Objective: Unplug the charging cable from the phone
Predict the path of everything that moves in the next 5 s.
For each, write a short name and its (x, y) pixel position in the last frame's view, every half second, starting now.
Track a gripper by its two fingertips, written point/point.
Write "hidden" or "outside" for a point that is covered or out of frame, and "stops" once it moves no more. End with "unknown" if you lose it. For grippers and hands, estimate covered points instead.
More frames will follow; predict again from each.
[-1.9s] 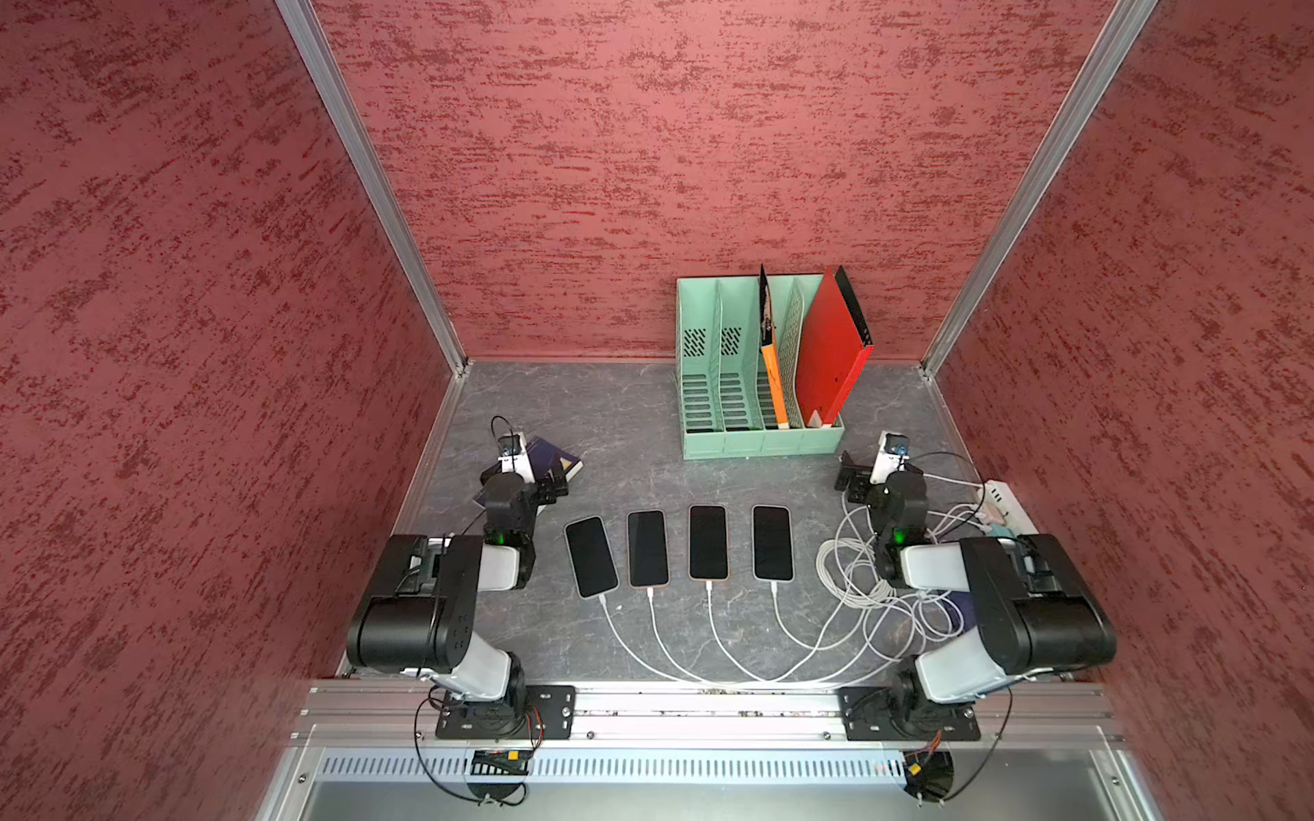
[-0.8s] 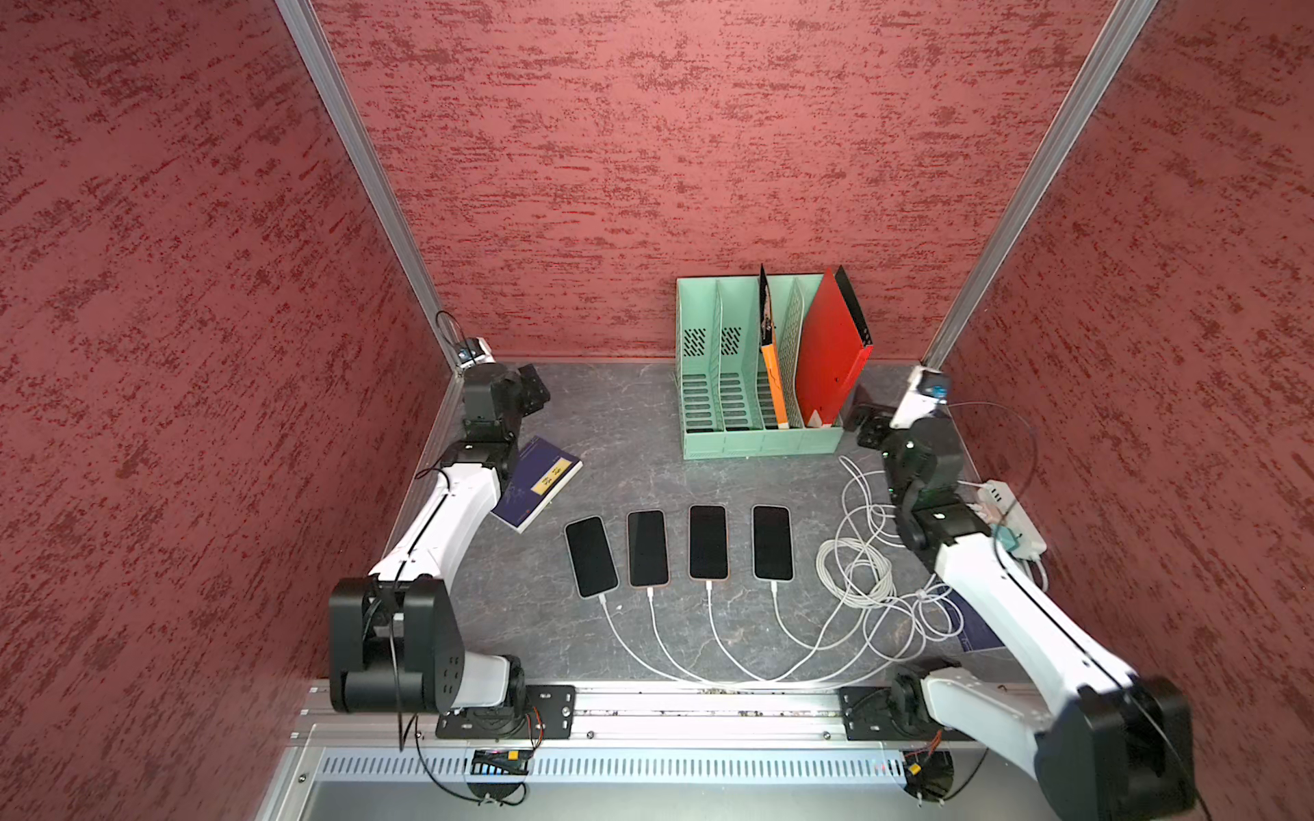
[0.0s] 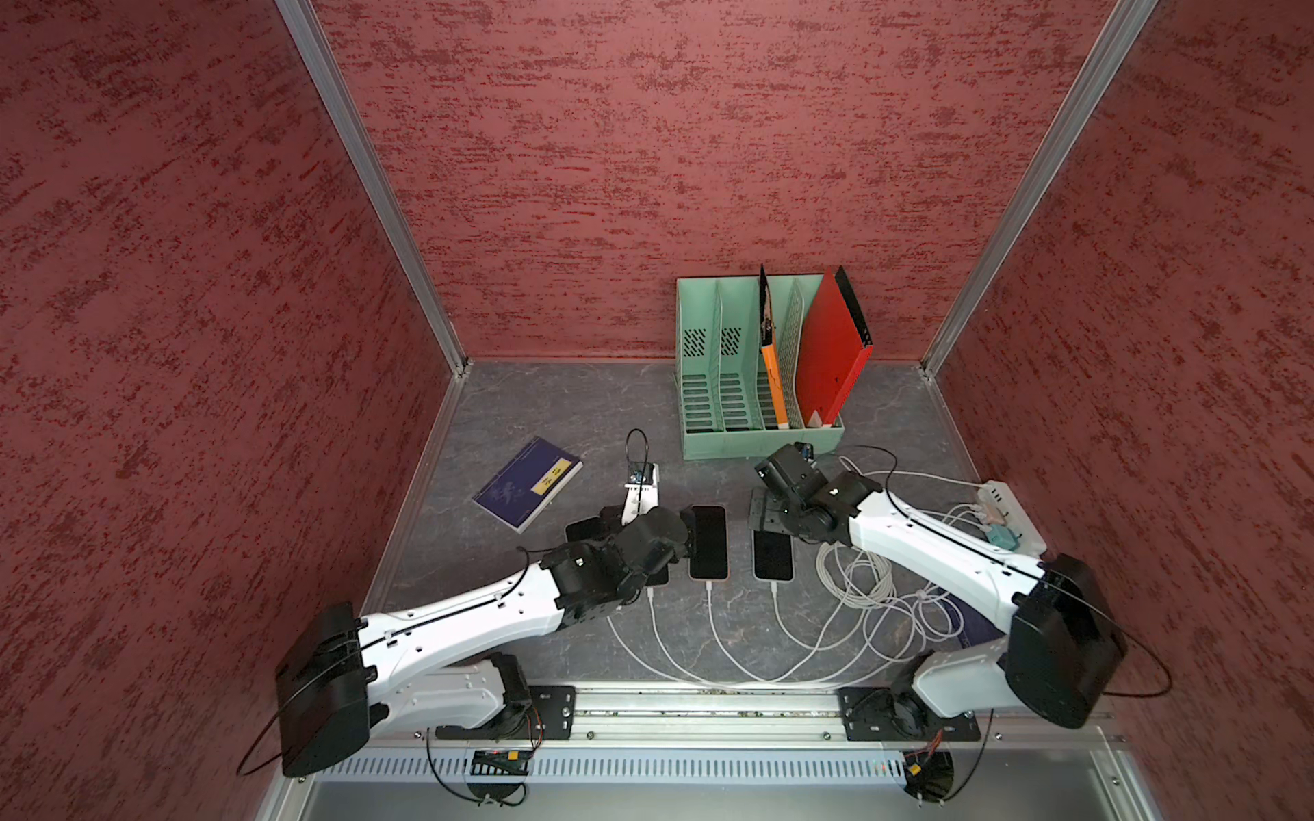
black phone with light rim: (772, 542) (772, 542) (772, 542) (772, 542) (774, 542) (776, 535) (783, 522) (786, 519) (788, 515) (788, 511) (792, 495)
robot's left gripper: (636, 507)/(690, 512) (638, 522)/(691, 523) (637, 529)/(689, 528) (643, 533)/(692, 532) (667, 545)/(714, 548) (696, 549)/(740, 555) (754, 579)/(777, 587) (784, 582)/(805, 589) (779, 579)/(798, 586) (785, 581)/(787, 582) (793, 587)/(795, 588)
robot's right gripper: (757, 510)/(809, 518) (742, 536)/(793, 541) (750, 547)/(801, 551) (749, 549)/(797, 553) (754, 548)/(794, 551) (755, 547)/(795, 550) (760, 524)/(800, 529) (766, 524)/(806, 530) (768, 520)/(808, 527) (767, 515)/(806, 524) (773, 497)/(812, 507)

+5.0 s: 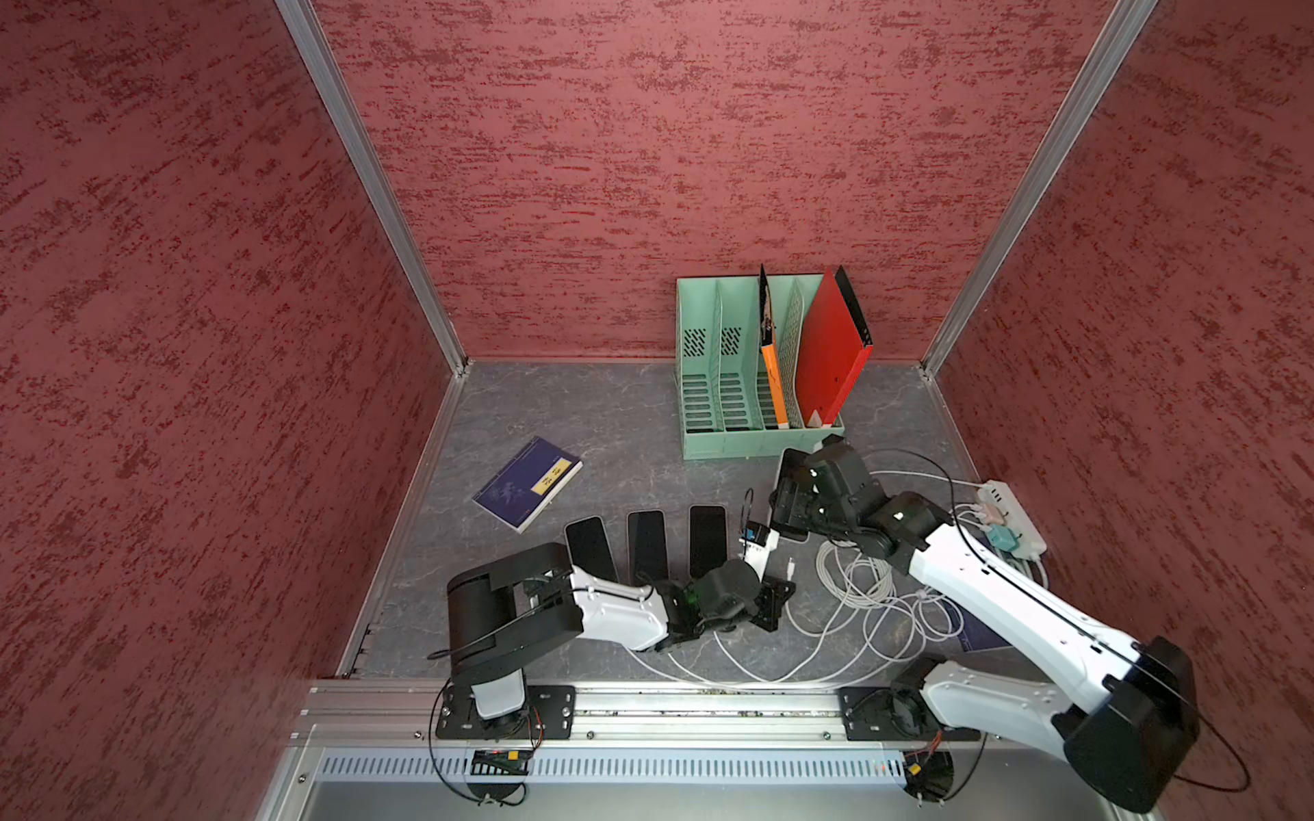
black phone with light rim: (792, 495) (802, 498) (789, 531) (777, 537) stops
robot's left gripper: (793, 587)/(795, 588) (769, 571)/(813, 599) (664, 514)/(714, 527) (649, 538)/(670, 539) (642, 538)/(688, 541) (658, 526)/(711, 529) (678, 536)/(728, 539) (678, 538)/(728, 541) (626, 551)/(679, 546) (606, 562)/(658, 553) (611, 560)/(663, 552)
robot's right gripper: (773, 497)/(812, 507) (780, 494)/(820, 506) (772, 532)/(813, 537) (754, 541)/(794, 544) (749, 542)/(799, 544) (784, 507)/(839, 518) (792, 522)/(844, 537) (779, 533)/(828, 546) (707, 525)/(758, 530) (681, 536)/(731, 536) (684, 544)/(733, 542)

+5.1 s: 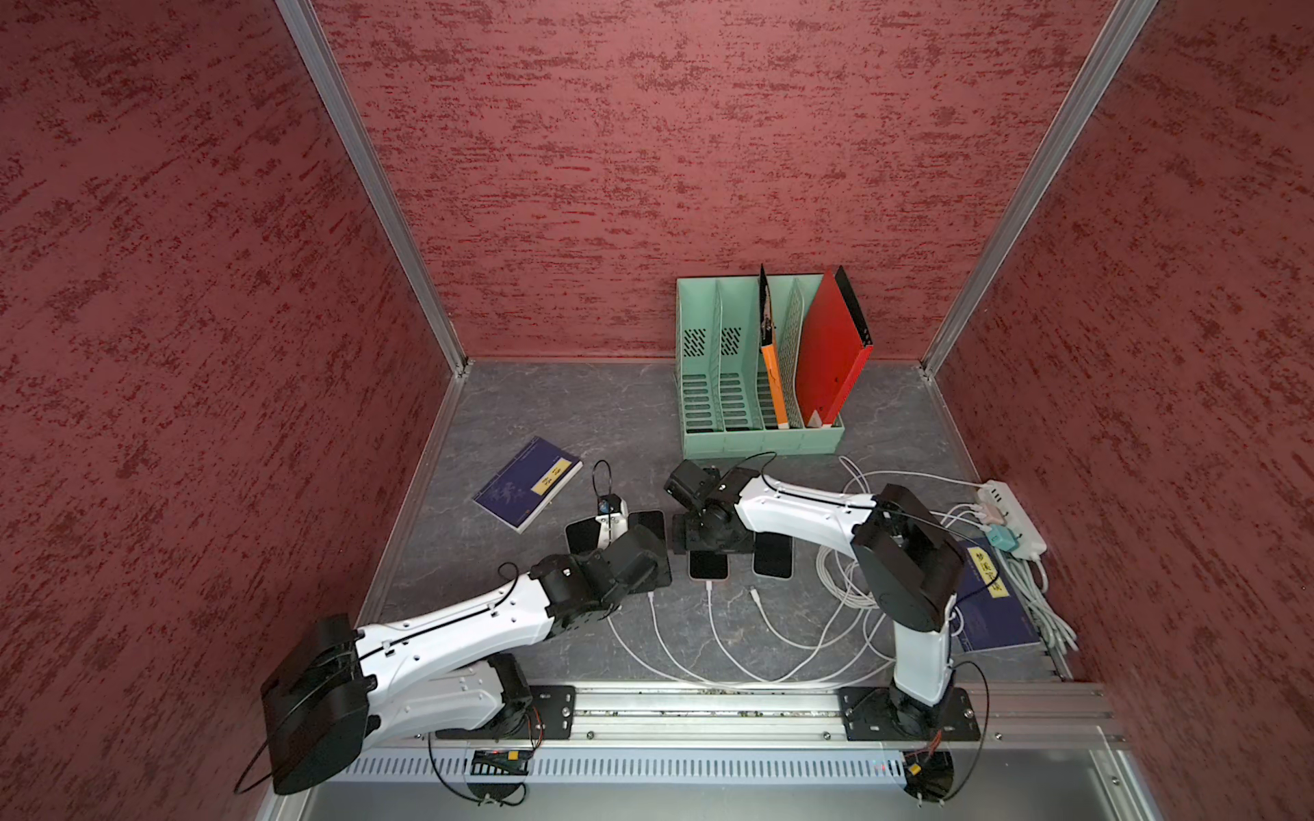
black phone: (708, 542) (708, 542) (710, 540) (710, 539) (708, 531) (707, 521) (709, 520) (710, 518) (715, 505) (727, 514) (725, 529)
robot's left gripper: (612, 560)/(664, 553) (621, 556)/(672, 550) (629, 561)/(678, 554) (644, 561)/(686, 553) (674, 589)/(708, 585) (687, 593)/(712, 593) (701, 589)/(715, 589) (710, 590)/(712, 590) (712, 594)/(714, 595) (669, 581)/(708, 582) (612, 555)/(655, 549)
robot's right gripper: (684, 543)/(733, 542) (688, 547)/(734, 546) (691, 547)/(731, 546) (689, 547)/(728, 547) (685, 532)/(725, 534) (686, 523)/(725, 527) (689, 525)/(729, 529) (689, 523)/(728, 528) (695, 505)/(734, 511) (714, 512)/(755, 514) (705, 538)/(745, 535)

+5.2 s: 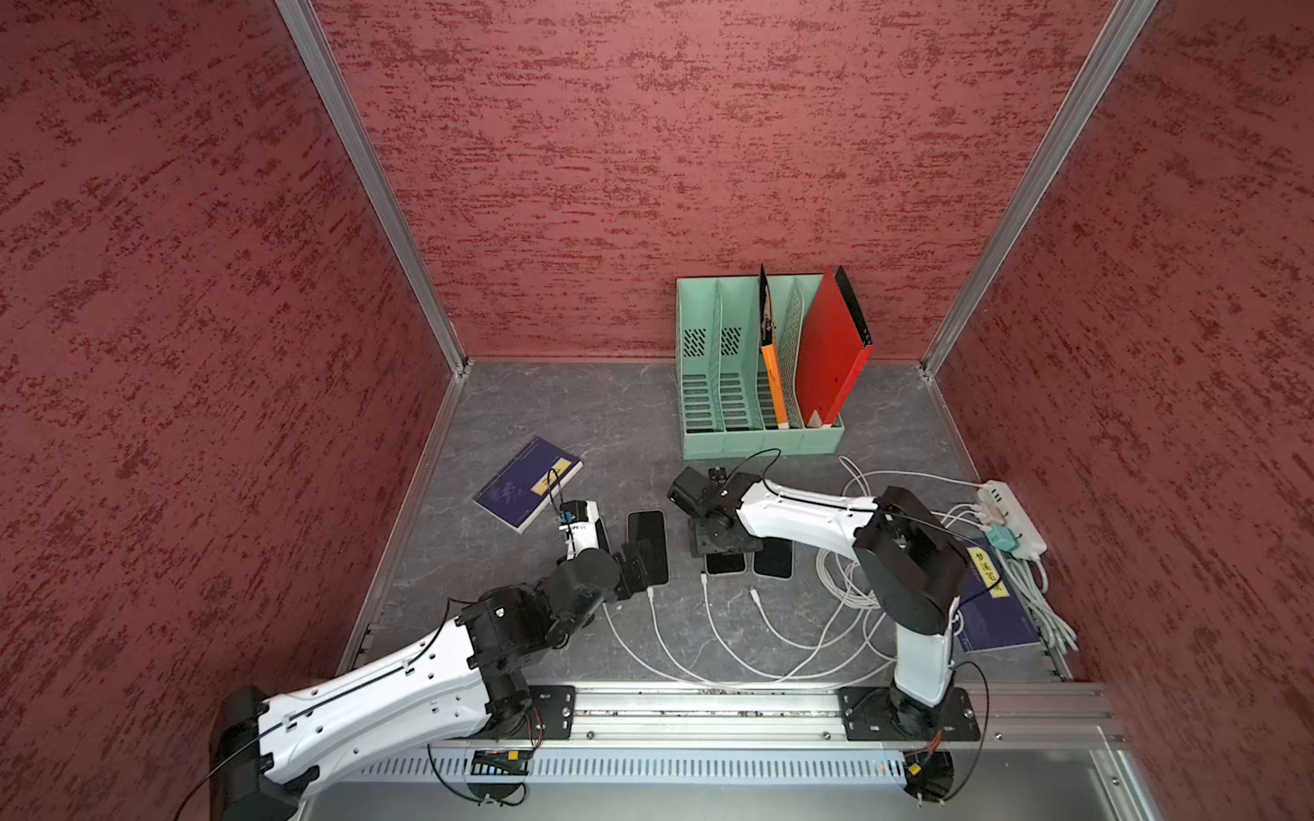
robot's left gripper: (605, 553)/(649, 546) (609, 554)/(638, 548) (602, 555)/(648, 544) (610, 550)/(657, 541) (614, 544)/(665, 535) (627, 534)/(678, 527) (624, 551)/(673, 545) (624, 557)/(672, 549) (629, 556)/(668, 551) (633, 555)/(673, 550) (643, 554)/(682, 549)
robot's right gripper: (703, 543)/(743, 538) (692, 550)/(732, 546) (688, 548)/(737, 545) (696, 527)/(748, 525) (711, 535)/(764, 536) (718, 533)/(770, 537) (732, 534)/(784, 541) (732, 535)/(783, 543) (731, 535)/(782, 543) (728, 539)/(767, 545) (703, 568)/(704, 568)

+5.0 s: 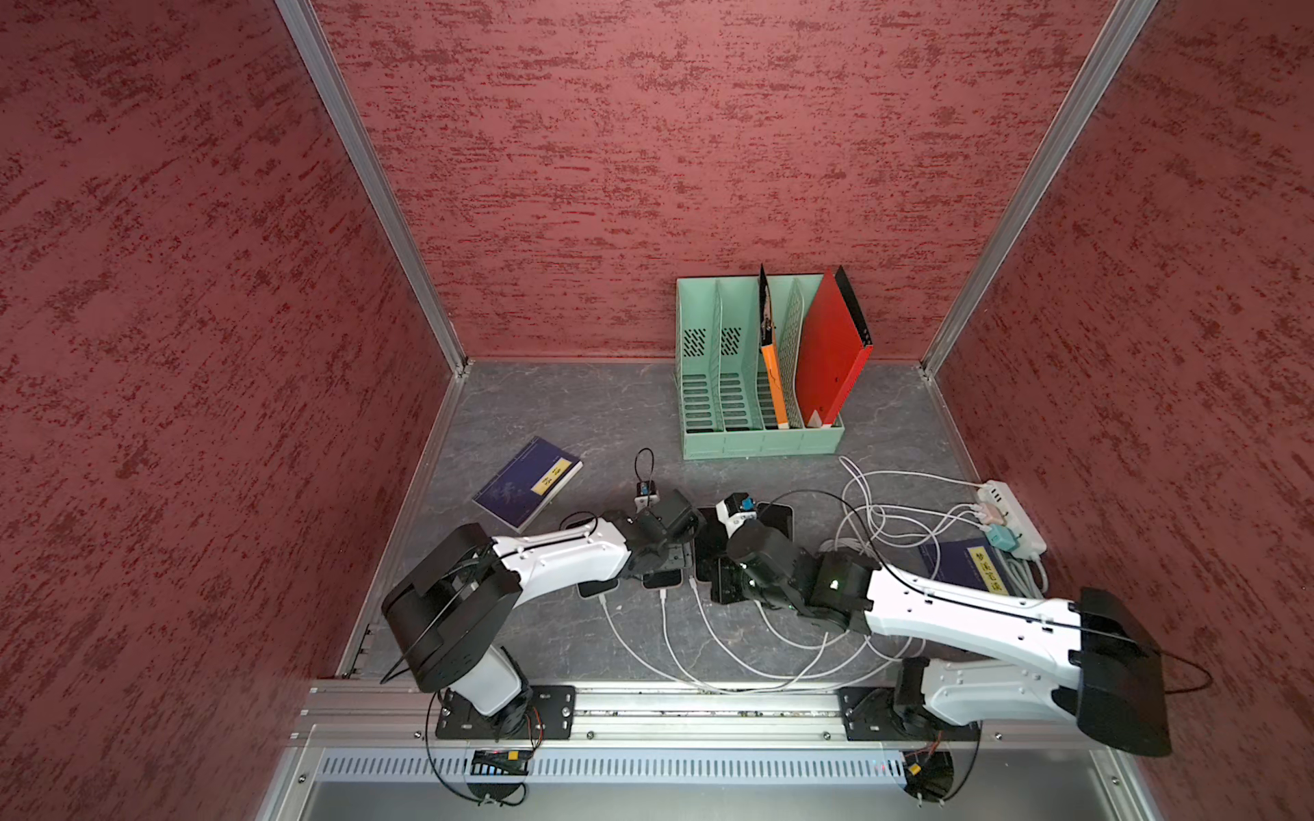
black phone with pink rim: (659, 548) (662, 537) (660, 530) (658, 525) (655, 521) (653, 521) (649, 519) stops
robot's left gripper: (643, 554)/(682, 549) (644, 545)/(684, 539) (641, 539)/(680, 531) (639, 533)/(678, 525) (636, 533)/(676, 523) (634, 533)/(674, 524) (632, 532)/(672, 522) stops
robot's right gripper: (703, 568)/(704, 568) (671, 582)/(699, 575) (660, 595)/(684, 587) (656, 601)/(676, 594) (660, 603)/(669, 600) stops

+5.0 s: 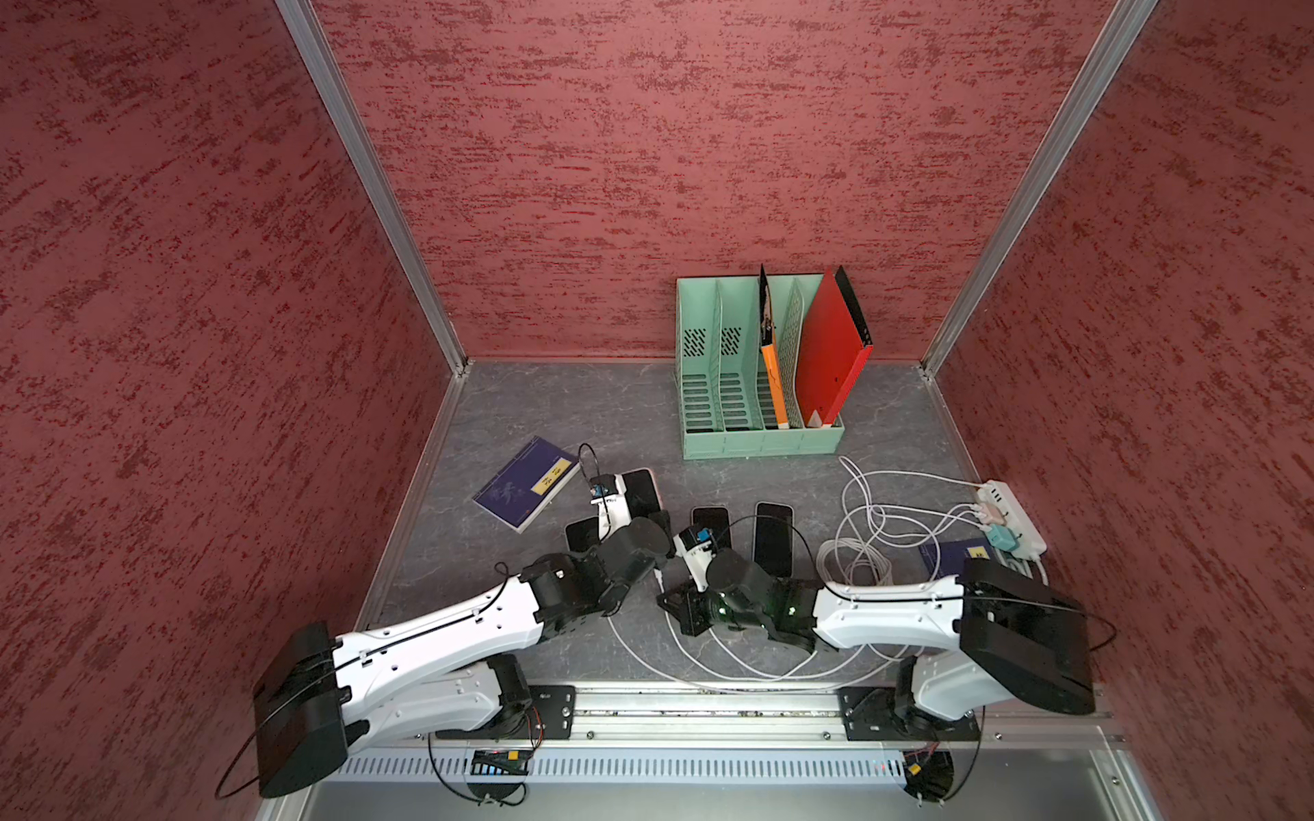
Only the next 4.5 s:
black phone with pink rim: (645, 513) (632, 510) (630, 518) (640, 531) (646, 535) stops
robot's left gripper: (626, 525)/(667, 515) (620, 518)/(660, 506) (602, 537)/(641, 522) (617, 543)/(656, 533) (624, 542)/(663, 536) (628, 550)/(667, 545) (620, 542)/(670, 535) (540, 530)/(592, 506) (556, 556)/(607, 538) (564, 566)/(613, 549)
robot's right gripper: (658, 602)/(660, 601) (664, 609)/(667, 608) (655, 592)/(680, 582) (688, 558)/(721, 551) (721, 549)/(758, 548) (725, 548)/(762, 547) (728, 547)/(774, 546) (757, 520)/(812, 530) (753, 521)/(807, 531) (728, 536)/(780, 540)

